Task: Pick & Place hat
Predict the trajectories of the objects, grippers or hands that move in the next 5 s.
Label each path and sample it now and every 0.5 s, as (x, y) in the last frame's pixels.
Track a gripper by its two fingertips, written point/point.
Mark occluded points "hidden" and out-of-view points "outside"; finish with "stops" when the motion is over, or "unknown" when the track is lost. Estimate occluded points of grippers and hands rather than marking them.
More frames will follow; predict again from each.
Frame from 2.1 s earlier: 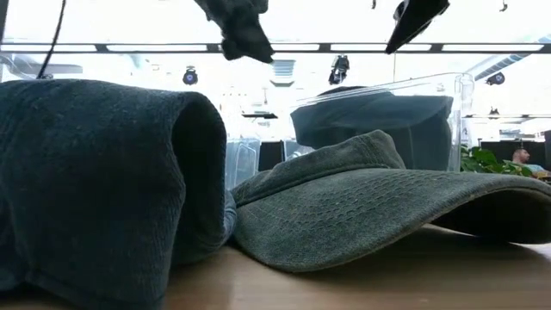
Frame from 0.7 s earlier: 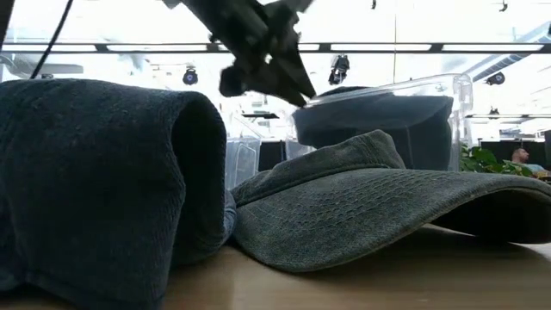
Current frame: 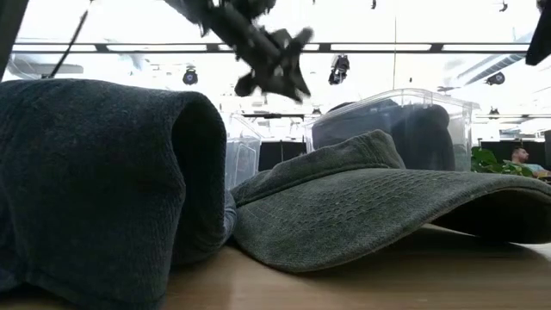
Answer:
dark blue baseball cap: (102, 191) (102, 191) (102, 191) (102, 191) (102, 191) (102, 191) (102, 191) (102, 191) (102, 191) (143, 195) (159, 196)
gray-green baseball cap: (394, 201) (394, 201) (394, 201) (394, 201) (394, 201) (394, 201) (394, 201) (394, 201) (394, 201) (422, 196) (434, 194)
clear plastic bin holding caps: (390, 152) (390, 152) (346, 155) (312, 157) (293, 158) stops
robot's left gripper: (300, 95)/(307, 90) (244, 76)/(249, 71) (213, 100)/(218, 99) (218, 99)/(223, 98) (217, 96)/(221, 94) (185, 94)/(186, 95) (178, 90)/(180, 89) (226, 66)/(222, 56) (24, 93)/outside (113, 133)/(101, 107) (229, 111)/(228, 94)
robot's right gripper: (534, 61)/(534, 66) (501, 117)/(522, 120) (430, 116)/(446, 123) (373, 116)/(388, 124) (350, 103)/(364, 108) (340, 86)/(349, 101) (311, 115)/(323, 123) (411, 43)/(417, 68) (467, 43)/(473, 82) (494, 49)/(506, 93) (510, 47)/(530, 90)

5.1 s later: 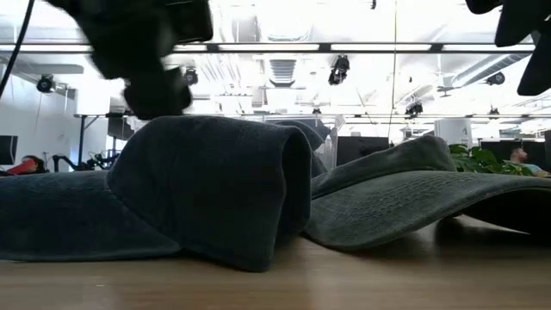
dark blue baseball cap: (160, 196) (195, 196) (378, 196) (437, 192) (434, 194) (426, 198) (411, 197) (396, 196) (422, 195) (448, 193) (421, 197)
gray-green baseball cap: (436, 194) (453, 194) hidden hidden hidden (544, 183) (540, 185) (536, 188) (536, 188) (536, 188) hidden
robot's left gripper: (182, 130)/(176, 118) (142, 154)/(119, 136) (391, 170)/(401, 154) (441, 54)/(453, 43) (383, 167)/(387, 170) (376, 179)/(395, 165) (403, 118)/(407, 117) (329, 201)/(339, 201) (435, 121)/(447, 99) (386, 154)/(389, 153) (324, 202)/(334, 195)
robot's right gripper: (513, 45)/(534, 90) (544, 83)/outside outside outside outside outside outside outside outside outside outside

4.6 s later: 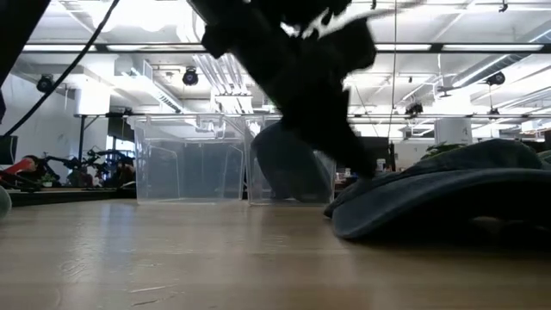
dark blue baseball cap: (453, 193) (413, 198) (381, 192) (366, 133) (355, 83) (348, 44) (315, 15) (276, 17) (260, 19) (258, 20) (270, 20)
gray-green baseball cap: (536, 188) hidden (510, 188) stops
robot's left gripper: (365, 173)/(368, 173) (330, 199)/(342, 190) (345, 182)/(359, 164) (361, 89)/(371, 69) outside outside (256, 39)/(262, 29) (308, 17)/outside (310, 32)/(318, 21) outside (270, 21)/(274, 13)
robot's right gripper: outside (516, 167)/outside (421, 133)/(460, 183) (439, 75)/(447, 94) outside outside outside outside outside outside outside

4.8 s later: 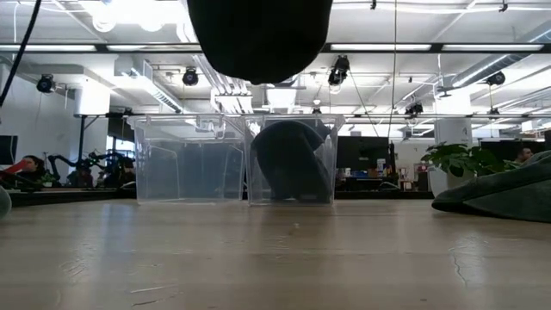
dark blue baseball cap: (259, 22) (286, 18) (310, 17) (313, 37) (294, 70) (283, 117) (286, 119) (290, 121) stops
robot's left gripper: (266, 25)/(270, 16) outside outside (209, 7)/(214, 6) (222, 41)/(227, 41) (245, 69)/(249, 66) (255, 92)/(258, 90) (269, 107)/(273, 106) (248, 73)/(252, 69) (247, 83)/(251, 79) (248, 81)/(252, 78)
robot's right gripper: outside outside outside (324, 24)/(324, 24) (301, 63)/(302, 63) (288, 98)/(289, 98) (282, 96)/(291, 101) (319, 100)/(331, 100) (342, 88)/(340, 80) (330, 92)/(320, 82) (317, 99)/(315, 98)

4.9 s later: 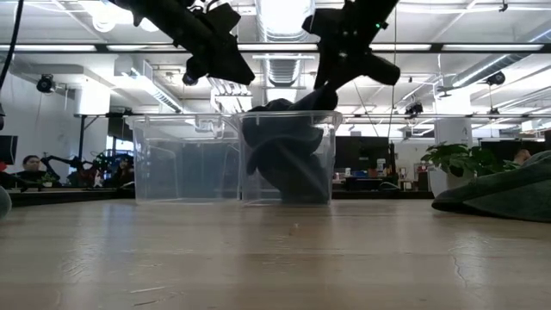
dark blue baseball cap: (289, 120) (301, 120) (312, 120) (318, 127) (322, 132) (324, 131) (324, 131) (325, 130) (332, 123) (342, 122) (346, 124)
clear plastic bin holding caps: (287, 158) (300, 157) (313, 156) (319, 155) (323, 155) (325, 155) (325, 155) (325, 154) (338, 148) (352, 150) (356, 153)
robot's left gripper: (248, 82)/(252, 78) (247, 82)/(252, 79) (265, 113)/(269, 110) (306, 110)/(311, 104) (315, 82)/(319, 77) (276, 84)/(278, 85) (266, 120)/(268, 121) (267, 140)/(268, 141) (278, 135)/(279, 135) (282, 130)/(282, 130) (286, 127)/(287, 127)
robot's right gripper: (322, 97)/(317, 92) (320, 87)/(319, 87) (328, 90)/(328, 90) (331, 100)/(331, 98) (348, 103)/(343, 99) (366, 86)/(356, 84) (360, 95)/(358, 94) (383, 122)/(392, 118) (386, 126)/(389, 120) (415, 98)/(410, 91) (404, 100)/(390, 91)

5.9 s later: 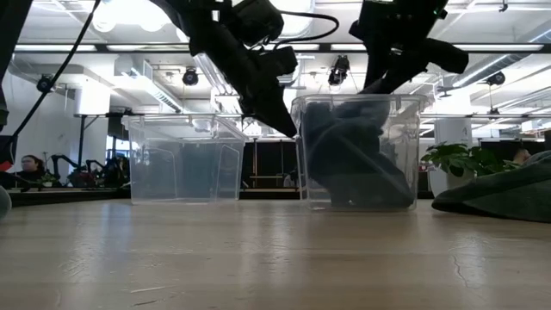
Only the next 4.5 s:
dark blue baseball cap: (346, 127) (359, 127) (372, 127) (387, 118) (393, 115) (397, 115) (397, 115) (372, 121) (337, 134) (325, 139)
gray-green baseball cap: (510, 188) (512, 188) (515, 188) (523, 188) stops
clear plastic bin holding caps: (359, 153) (371, 148) (383, 143) (401, 139) (401, 139) (401, 139) (401, 139) (372, 142) (343, 153) (336, 158)
robot's left gripper: (292, 133)/(294, 132) (301, 124)/(304, 122) (308, 117)/(312, 114) (313, 108)/(319, 104) (319, 97)/(325, 93) (318, 96)/(324, 92) (297, 119)/(301, 117) (293, 135)/(297, 134) (277, 137)/(281, 140) (262, 120)/(265, 124)
robot's right gripper: (375, 101)/(366, 96) (385, 84)/(385, 84) (370, 111)/(368, 110) (402, 77)/(384, 85) (420, 57)/(392, 73) (439, 53)/(406, 76) outside/(543, 35) (457, 133)/(455, 132) (394, 142)/(400, 136) (395, 123)/(400, 117)

